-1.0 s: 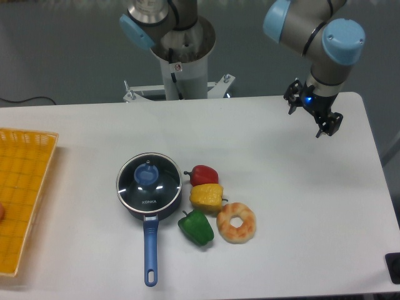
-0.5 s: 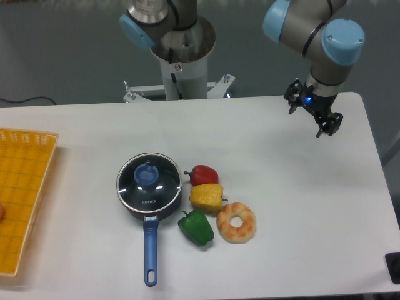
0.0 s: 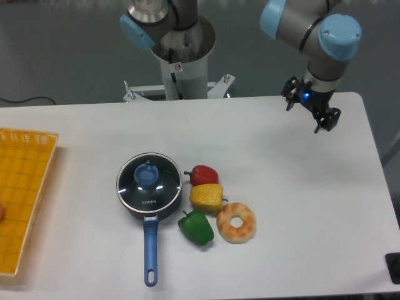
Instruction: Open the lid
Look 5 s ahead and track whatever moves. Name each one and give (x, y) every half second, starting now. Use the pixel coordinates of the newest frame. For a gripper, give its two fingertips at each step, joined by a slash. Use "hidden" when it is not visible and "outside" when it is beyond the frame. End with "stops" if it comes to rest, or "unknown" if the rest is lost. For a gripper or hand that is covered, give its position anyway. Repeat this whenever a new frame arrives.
gripper: (318, 130)/(292, 109) (293, 125)/(267, 105) (238, 146)/(216, 123) (204, 152)/(182, 129) (184, 149)/(152, 140) (165, 164)/(133, 157) (162, 167)/(130, 160) (162, 173)/(129, 165) (162, 176)/(130, 169) stops

